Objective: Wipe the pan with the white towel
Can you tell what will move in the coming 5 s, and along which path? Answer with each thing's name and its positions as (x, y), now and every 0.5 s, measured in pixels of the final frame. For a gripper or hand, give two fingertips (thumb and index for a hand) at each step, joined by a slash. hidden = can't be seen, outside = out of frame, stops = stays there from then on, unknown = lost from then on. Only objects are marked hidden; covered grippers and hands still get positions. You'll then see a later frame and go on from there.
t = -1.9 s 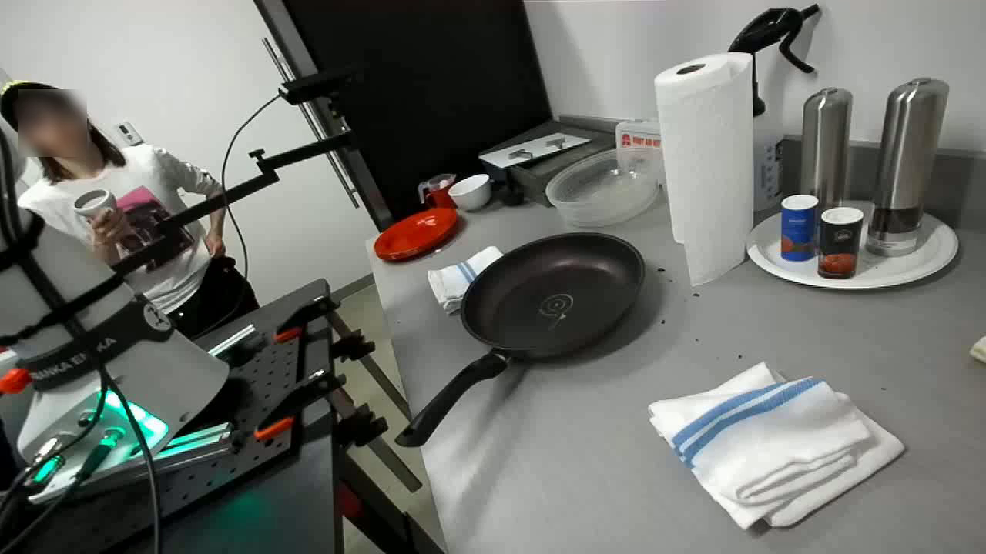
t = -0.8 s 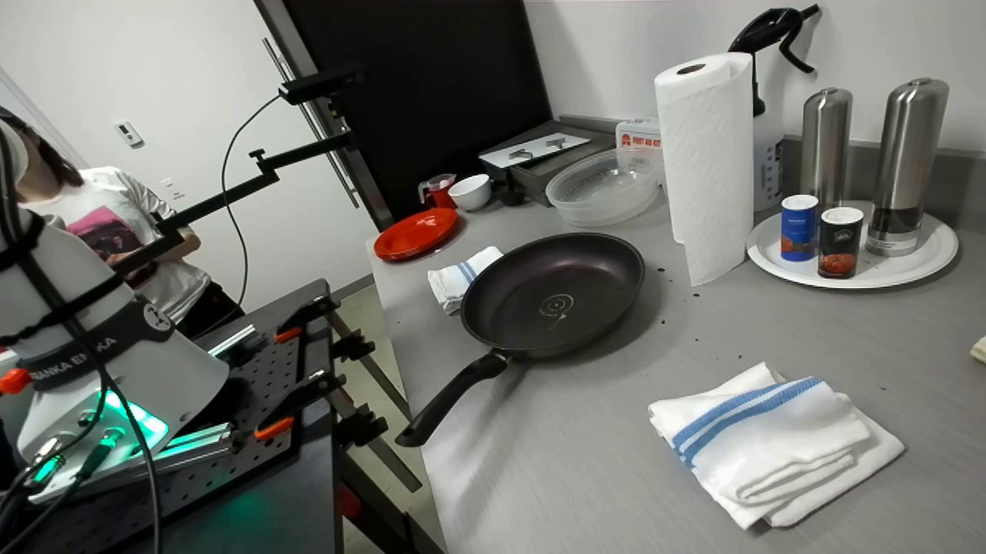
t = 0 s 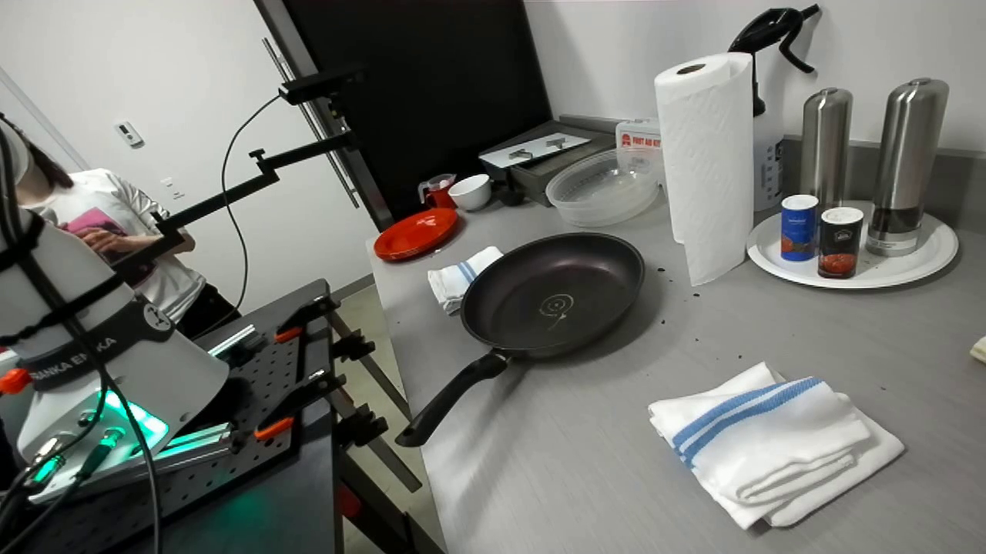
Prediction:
hand on the right: (86, 231)/(74, 237) (66, 217)/(54, 222) (45, 203)/(34, 207) (27, 189)/(15, 192) (58, 204)/(47, 208) (245, 308)/(254, 319) (240, 309)/(249, 319) (235, 311)/(244, 320) (233, 312)/(242, 320) (231, 313)/(239, 321) (226, 317)/(233, 324)
gripper: outside outside outside outside outside outside outside outside (335, 31)/(345, 30) (379, 106)/(401, 91) (429, 159)/(454, 135)

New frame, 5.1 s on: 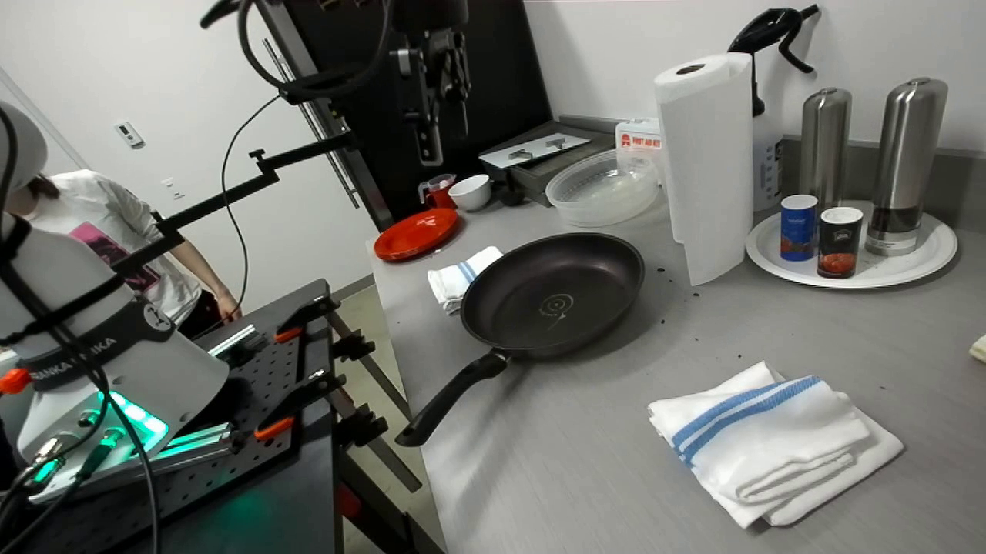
gripper: (437, 166)/(462, 141) (501, 221)/(520, 188) (549, 278)/(569, 236) (610, 289)/(622, 244) (663, 311)/(673, 260) (670, 366)/(684, 309) (663, 413)/(679, 354) (641, 449)/(658, 390) (637, 462)/(655, 403) stops

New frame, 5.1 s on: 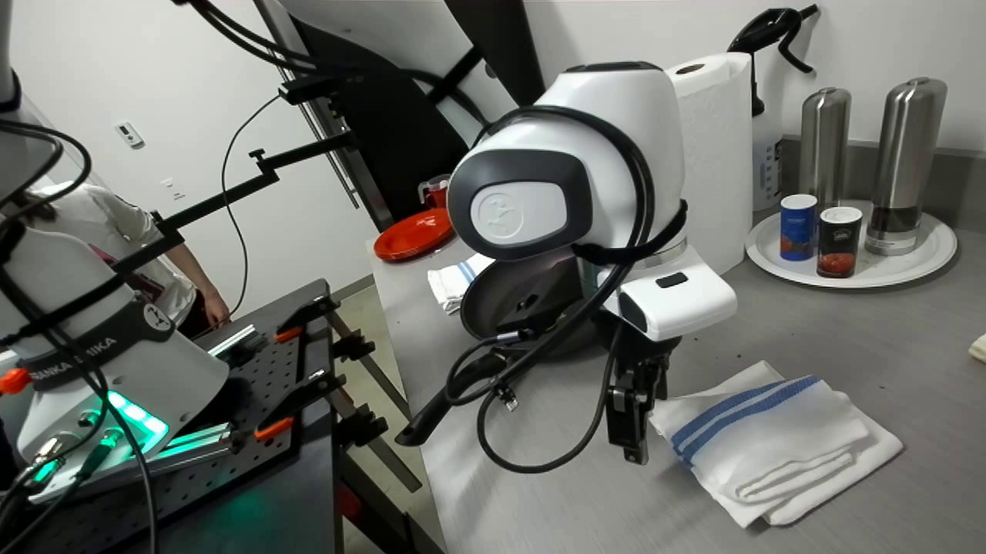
white towel with blue stripes: (775, 445) (776, 444) (790, 440) (807, 436) (820, 431) (823, 430) (826, 425) (827, 413) (811, 361) (741, 277) (642, 266)
hand on the right: (210, 322)/(217, 331) (210, 322)/(217, 331) (210, 322)/(217, 331) (210, 322)/(217, 331) (210, 322)/(217, 331) (210, 322)/(217, 331) (211, 322)/(218, 331) (212, 321)/(219, 331) (217, 319)/(225, 328) (227, 316)/(234, 324) (235, 311)/(243, 319)
gripper: (638, 460)/(657, 401) (672, 442)/(688, 383) (711, 462)/(723, 399) (736, 454)/(742, 415) (748, 440)/(750, 426) (749, 436)/(751, 423) (748, 432)/(752, 406) (751, 417)/(752, 406) (749, 364)/(750, 353) (678, 282)/(677, 273) (563, 268)/(563, 261)

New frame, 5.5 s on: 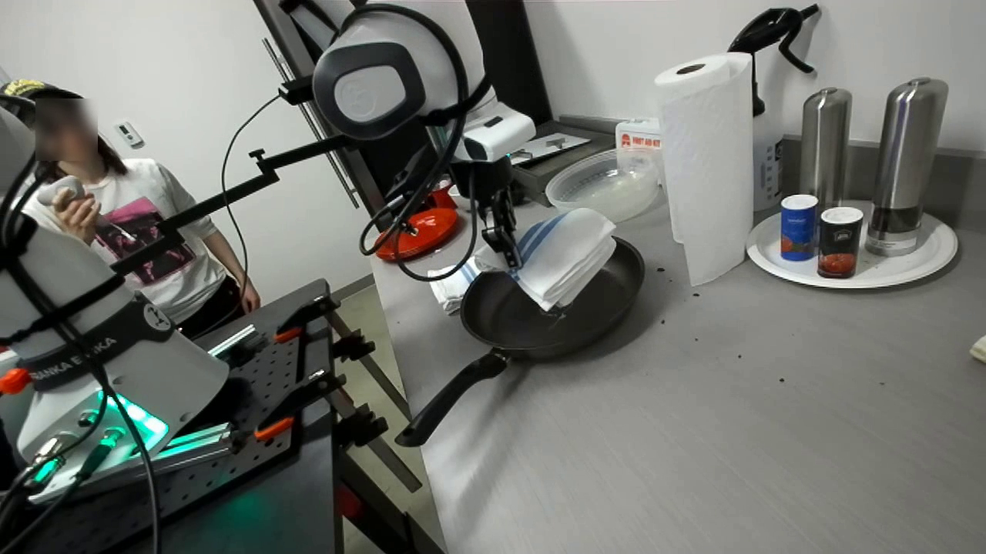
white towel with blue stripes: (550, 257) (558, 268) (565, 279) (570, 298) (578, 306) (586, 303) (589, 303) (587, 305) (578, 303) (562, 302) (539, 297)
white cup: (66, 203) (85, 216) (105, 229) (115, 240) (111, 242) (109, 242) (117, 249) (129, 247) (148, 249) (177, 257) (197, 246)
hand on the left: (68, 192)/(92, 198) (85, 205)/(110, 213) (102, 217)/(128, 228) (117, 231)/(140, 240) (109, 231)/(133, 243) (106, 231)/(130, 243) (113, 240)/(137, 255) (128, 242)/(151, 255) (154, 254)/(179, 249) (179, 258)/(199, 249) (199, 252)/(214, 237)
gripper: (518, 266)/(518, 260) (516, 268)/(517, 263) (531, 291)/(531, 286) (540, 321)/(541, 316) (552, 337)/(553, 331) (570, 335)/(571, 329) (574, 336)/(575, 331) (571, 340)/(572, 334) (550, 327)/(553, 322) (531, 319)/(534, 313) (509, 312)/(512, 306)

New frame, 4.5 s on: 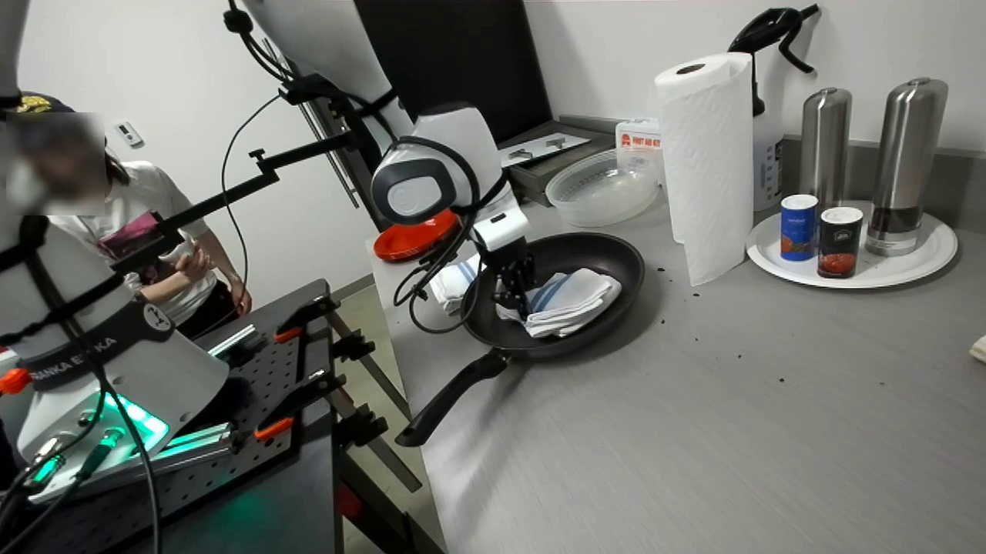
white towel with blue stripes: (561, 302) (538, 297) (518, 291) (524, 283) (544, 257) (593, 235) (663, 255) (717, 306) (746, 366) (752, 385) (743, 385)
white cup: (179, 257) (197, 245) (188, 228) (124, 191) (65, 174) hidden hidden hidden hidden hidden hidden
hand on the left: (180, 259)/(200, 249) (198, 251)/(213, 236) (186, 234)/(203, 222) (118, 192)/(138, 183) (68, 183)/(92, 171) outside outside outside outside outside outside
hand on the right: (236, 309)/(243, 319) (236, 309)/(244, 318) (237, 308)/(245, 317) (237, 308)/(245, 317) (237, 308)/(245, 317) (236, 309)/(244, 318) (232, 311)/(239, 321) (225, 315)/(233, 324) stops
gripper: (530, 318)/(533, 313) (507, 311)/(510, 306) (491, 304)/(494, 299) (493, 295)/(495, 290) (515, 259)/(517, 254) (554, 240)/(556, 234) (619, 262)/(621, 255) (661, 314)/(663, 306) (685, 375)/(686, 365) (693, 388)/(692, 374) (689, 370)/(675, 329)

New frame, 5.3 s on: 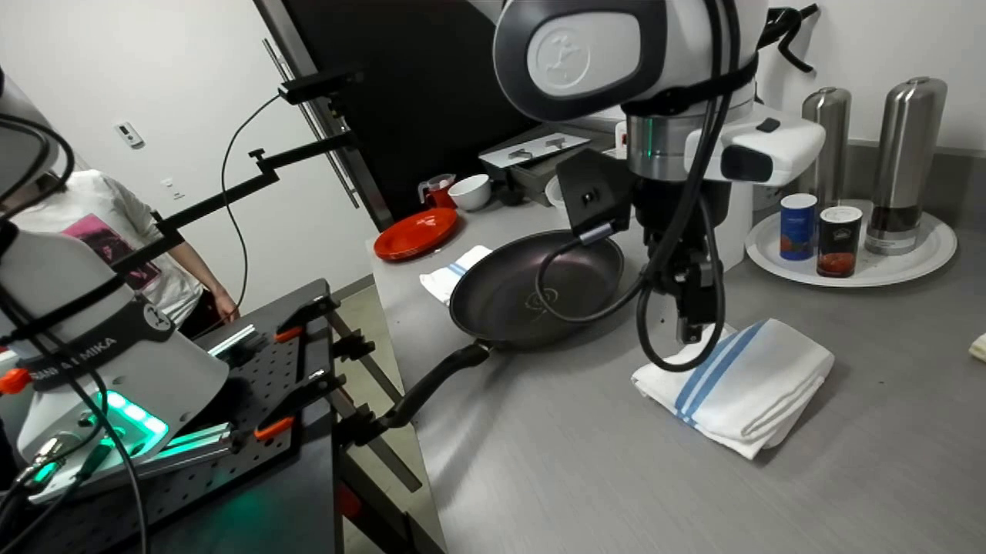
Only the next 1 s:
gripper: (689, 344)/(662, 294) (632, 282)/(604, 237) (524, 275)/(513, 229)

